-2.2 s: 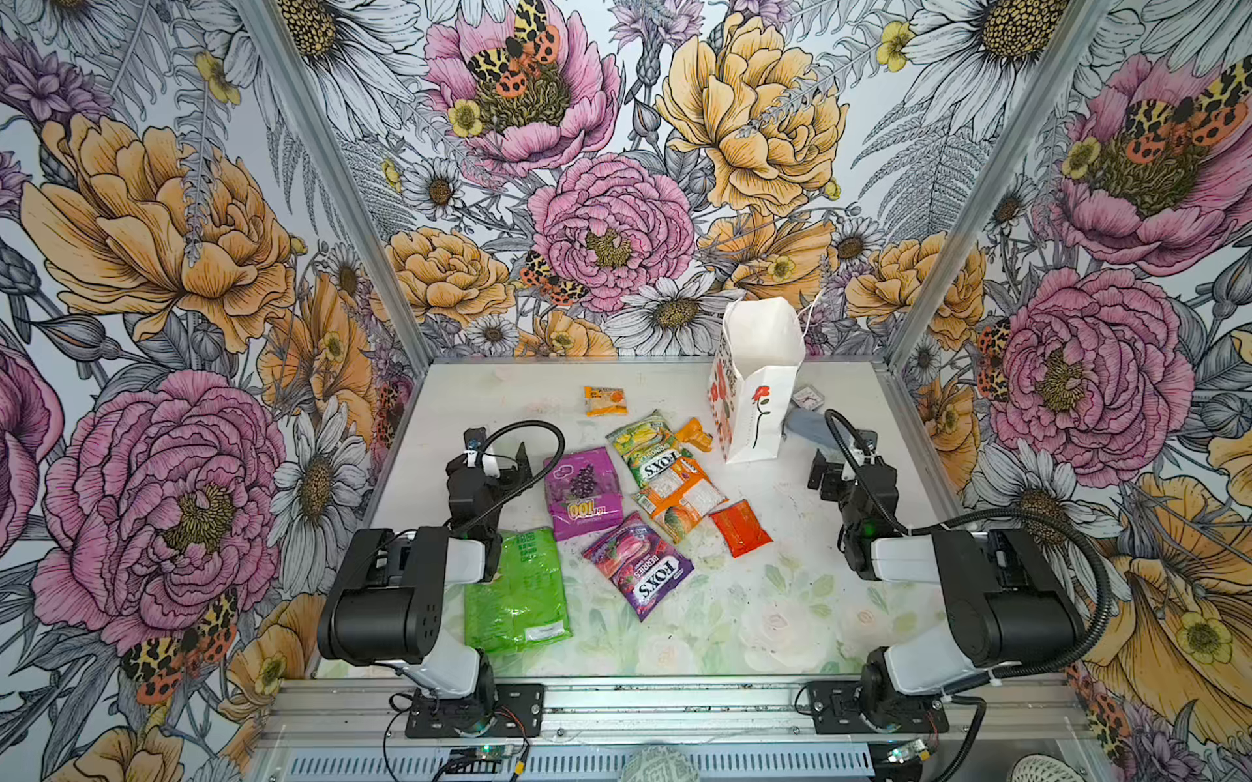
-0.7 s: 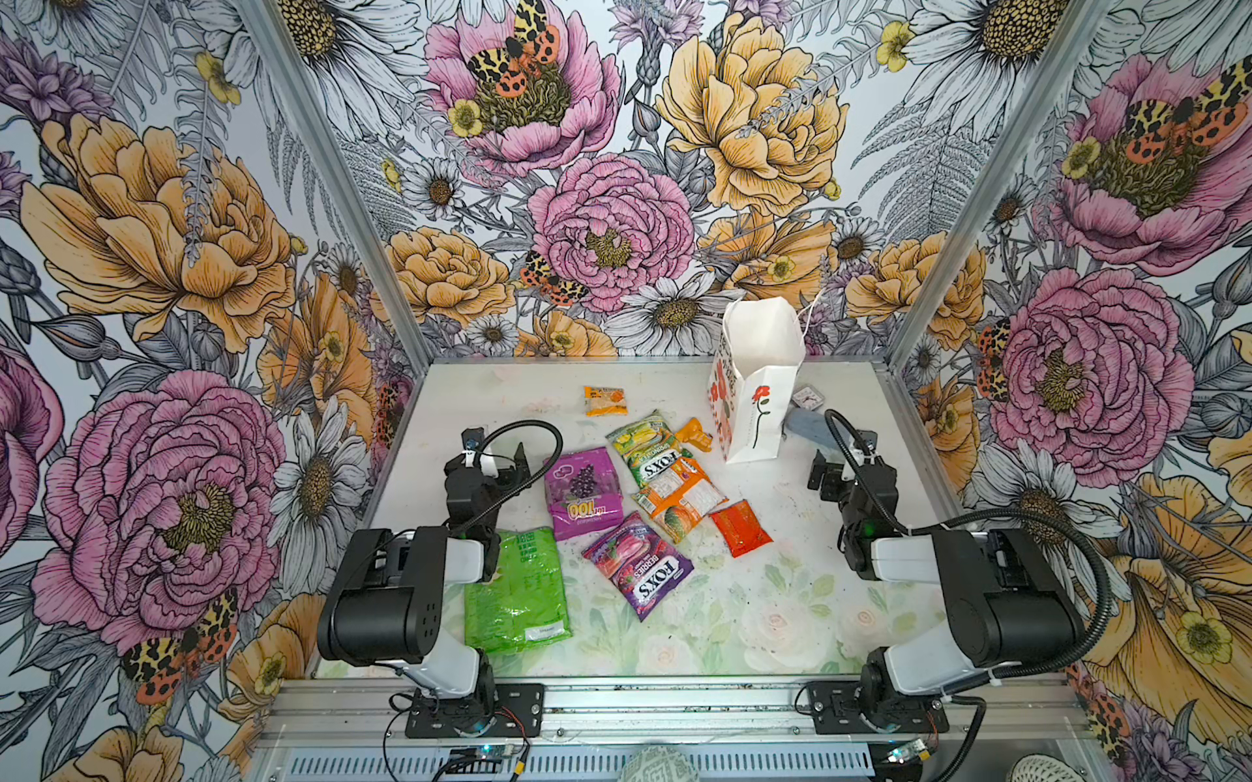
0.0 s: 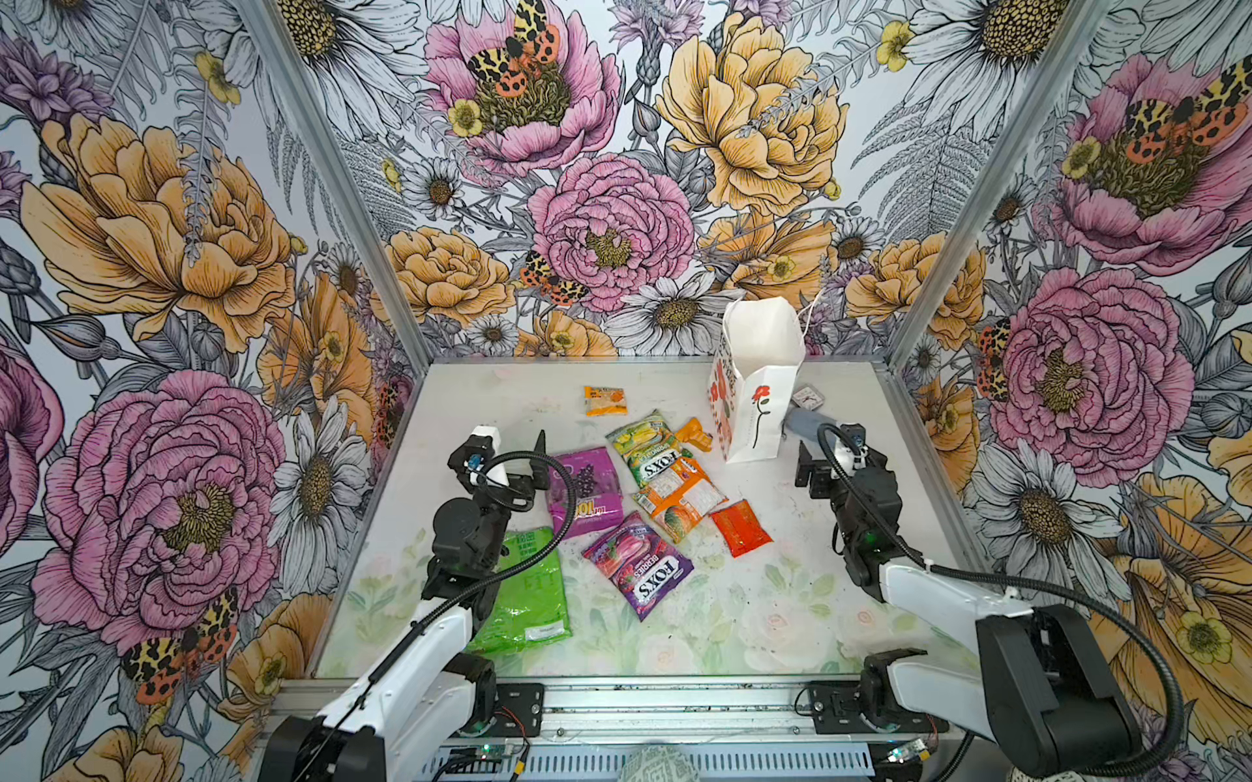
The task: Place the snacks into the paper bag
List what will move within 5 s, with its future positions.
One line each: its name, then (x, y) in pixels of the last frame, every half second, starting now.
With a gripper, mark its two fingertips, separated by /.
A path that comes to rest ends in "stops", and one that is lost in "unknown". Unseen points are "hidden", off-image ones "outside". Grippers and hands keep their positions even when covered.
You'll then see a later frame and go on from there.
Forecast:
white paper bag with red flowers: (755, 379) (755, 379) (755, 379) (755, 379) (755, 379) (755, 379) (759, 376) (767, 377) (796, 401) (831, 461) (827, 497)
robot's left gripper: (486, 430)/(542, 435) (448, 432)/(495, 406) (495, 480)/(538, 459) (524, 482)/(579, 483) stops
robot's right gripper: (807, 445)/(859, 445) (872, 418)/(918, 444) (848, 440)/(895, 459) (805, 363)/(858, 373) (802, 316)/(848, 325) (798, 338)/(832, 341) (804, 345)/(810, 346) (809, 341)/(809, 341) (852, 375)/(852, 375) (893, 447)/(893, 447) (873, 481)/(873, 481)

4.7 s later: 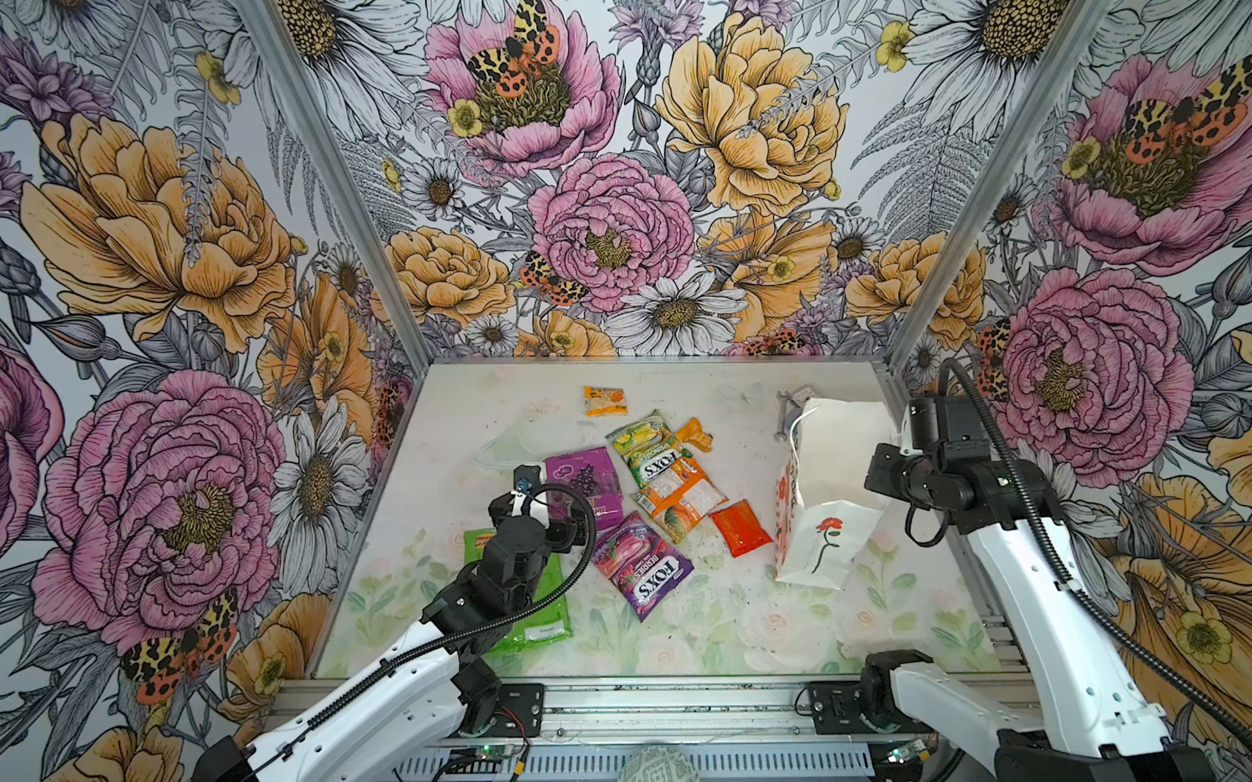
white paper bag with red flowers: (831, 491) (824, 500) (816, 499) (812, 508) (810, 508) (806, 508) (805, 507) (802, 506) (800, 504) (790, 493) (768, 476)
green snack bag: (514, 590) (514, 590) (514, 590) (514, 590) (514, 590) (516, 590) (522, 589) (524, 585) (497, 540) (487, 489) (539, 399)
robot's left gripper: (525, 487)/(579, 491) (525, 487)/(579, 491) (512, 489)/(567, 487) (449, 532)/(495, 497) (443, 570)/(473, 528) (472, 551)/(487, 526) (483, 552)/(490, 539) (485, 530)/(485, 530) (458, 502)/(459, 501) (428, 450)/(428, 450) (504, 345)/(504, 344)
robot's right gripper: (887, 470)/(887, 470) (855, 479)/(855, 479) (854, 477)/(854, 477) (856, 479)/(856, 479) (846, 481)/(846, 481) (839, 478)/(839, 478) (834, 475)/(834, 475) (834, 474)/(834, 474) (836, 473)/(836, 473) (831, 466)/(831, 466) (825, 459)/(825, 459)

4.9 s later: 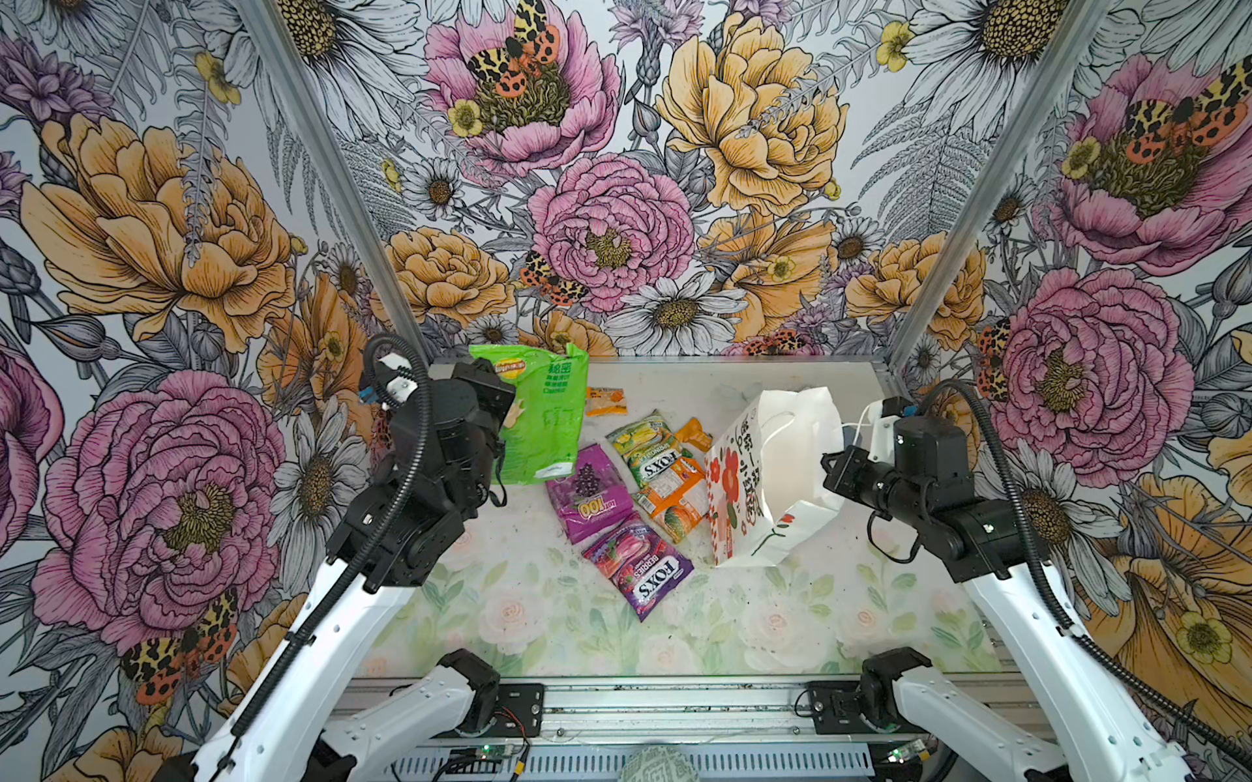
white paper bag with red flowers: (775, 479) (739, 465) (704, 452) (697, 450) (694, 449) (680, 445) (670, 440) (669, 438) (669, 438) (669, 434) (691, 426)
green snack bag: (528, 411) (582, 351) (636, 291) (635, 321) (639, 350) (649, 371) (653, 390) (647, 399) (644, 402) hidden (702, 432)
robot's left gripper: (484, 363)/(484, 363) (561, 283)/(561, 282) (597, 231)/(598, 230) (606, 256)/(606, 256) (609, 297)/(609, 297) (623, 326)/(623, 326) (624, 354)/(624, 354) (604, 379)/(604, 379) (605, 386)/(605, 386) (602, 393)/(609, 378) (577, 355)/(591, 331)
robot's right gripper: (826, 460)/(826, 460) (802, 441)/(802, 441) (739, 424)/(739, 424) (705, 407)/(705, 407) (697, 403)/(697, 403) (689, 409)/(689, 409) (700, 415)/(700, 415) (704, 414)/(704, 414) (703, 414)/(703, 414) (702, 413)/(702, 413) (711, 406)/(711, 406)

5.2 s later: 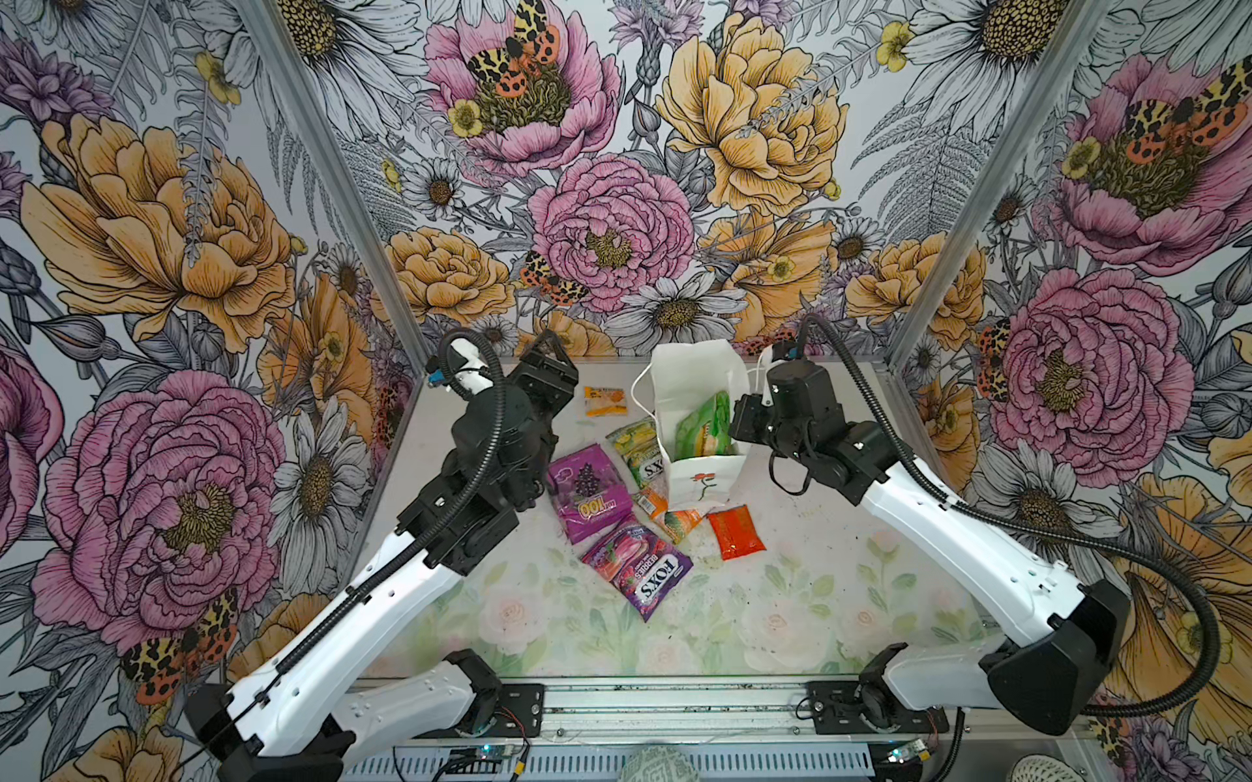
white paper bag with red flowers: (700, 422) (775, 434) (765, 483) (763, 481) (764, 481) stops
green snack bag: (702, 432) (790, 454) (769, 489) (761, 504) (761, 503) (762, 498) stops
purple grape snack bag: (587, 491) (587, 491) (587, 491) (591, 491) (585, 488) (558, 480) (516, 469) (514, 467) (514, 467) (521, 471) (528, 475)
robot's left gripper: (531, 362)/(555, 333) (486, 447)/(521, 419) (516, 478)/(555, 454) (520, 501)/(560, 479) (570, 533)/(611, 529) (582, 496)/(619, 505) (523, 477)/(566, 475) (526, 492)/(565, 507) (523, 479)/(551, 496) (529, 486)/(538, 490) (540, 485)/(540, 485)
robot's right gripper: (737, 406)/(737, 406) (819, 421)/(819, 421) (782, 470)/(782, 470) (791, 463)/(791, 463) (791, 462)/(791, 462) (800, 464)/(800, 464) (806, 465)/(806, 465) stops

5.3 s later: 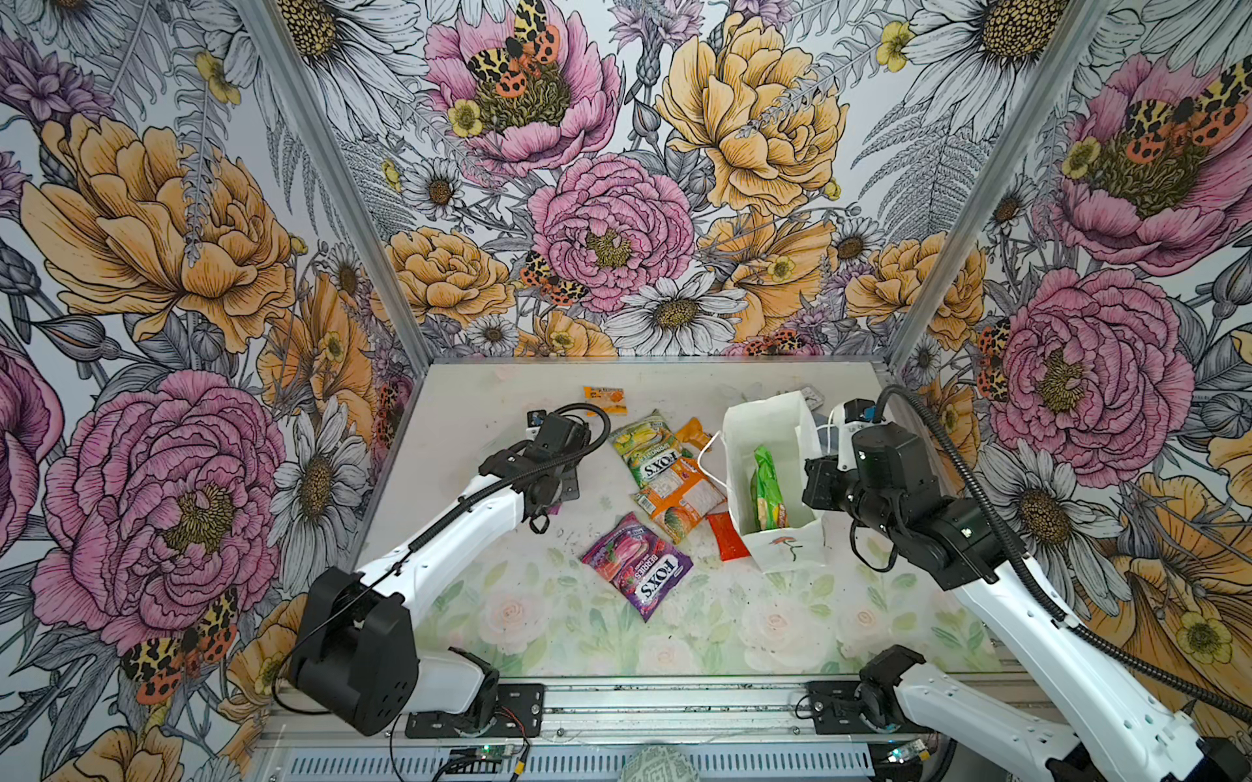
white paper bag with red flowers: (773, 481) (755, 478) (748, 474) (743, 471) (741, 471) (740, 471) (743, 469) (747, 465) (753, 474) (754, 479) (763, 481)
green snack bag: (767, 489) (745, 489) (736, 482) (732, 481) (724, 479) (725, 478) (729, 484) (732, 491) (732, 499) (738, 496) (730, 484)
purple grape snack bag: (532, 477) (545, 458) (566, 380) (636, 364) (714, 369) (717, 400) (726, 425) (739, 436) (745, 438) (731, 444) (736, 444)
robot's left gripper: (547, 480)/(548, 480) (547, 467)/(548, 467) (556, 370)/(556, 370) (636, 360)/(637, 360) (712, 369)/(712, 368) (716, 412)/(716, 412) (729, 429)/(729, 429) (738, 436)/(739, 436) (751, 433)/(751, 433) (730, 441)/(730, 440) (730, 440)/(730, 440)
robot's right gripper: (811, 465)/(811, 465) (776, 457)/(776, 457) (772, 449)/(772, 449) (768, 446)/(768, 446) (762, 444)/(762, 444) (760, 445)/(760, 445) (766, 442)/(766, 442) (772, 437)/(772, 437) (776, 448)/(776, 448) stops

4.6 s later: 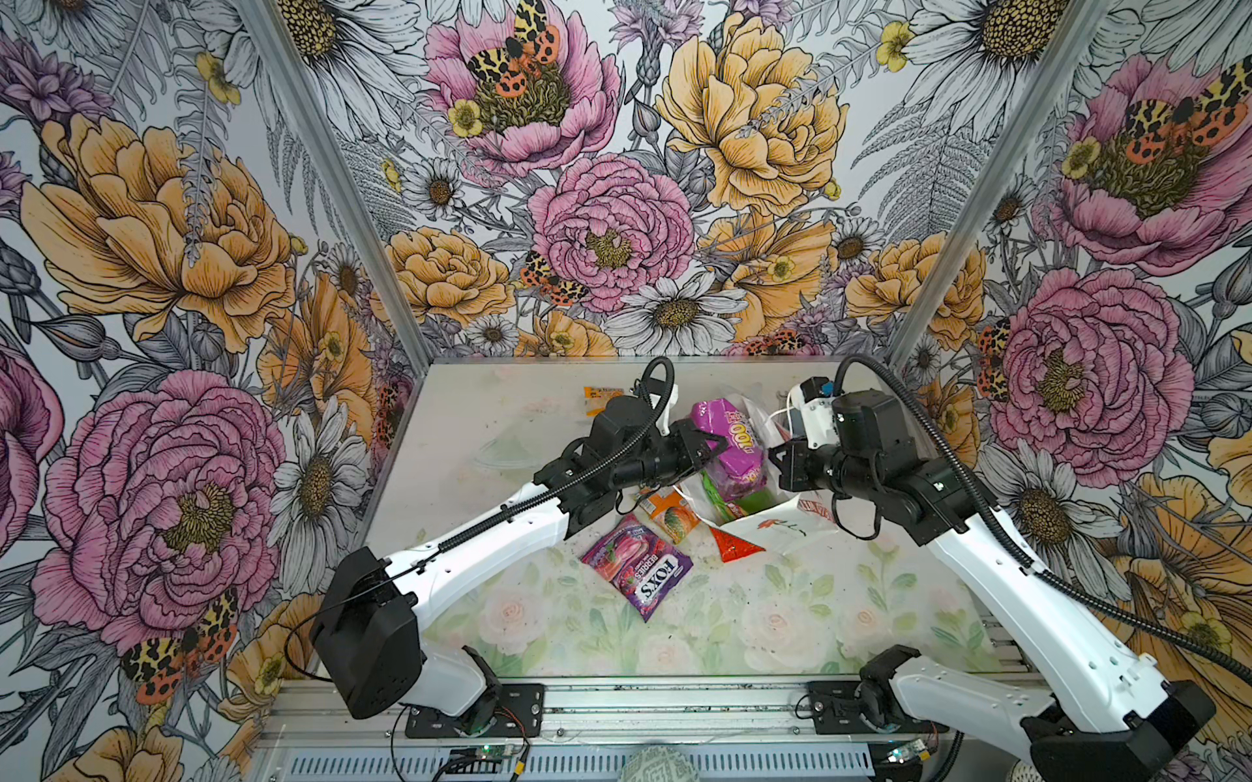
white paper bag with red flowers: (753, 479) (765, 481) (777, 482) (779, 483) (783, 483) (787, 482) (791, 481) (793, 481) stops
green snack bag: (739, 495) (728, 481) (742, 472) (751, 467) (753, 466) (756, 462) (757, 459) (760, 460) (763, 464) stops
purple grape snack bag: (728, 446) (738, 444) (765, 444) (775, 455) (783, 462) (790, 468) (795, 470) (797, 472) stops
robot's left gripper: (726, 441)/(726, 441) (738, 442)/(738, 442) (777, 439)/(777, 439) (771, 441)/(776, 439) (772, 430)/(778, 429) (743, 411)/(764, 414) (592, 429)/(620, 427) (575, 491)/(604, 486) (625, 558)/(656, 568) (646, 587)/(669, 613) (639, 590)/(656, 616)
robot's right gripper: (772, 453)/(772, 453) (778, 453)/(778, 453) (813, 458)/(813, 458) (810, 459)/(810, 459) (812, 460)/(812, 460) (822, 463)/(822, 463) (827, 464)/(827, 464) (830, 466)/(830, 466) stops

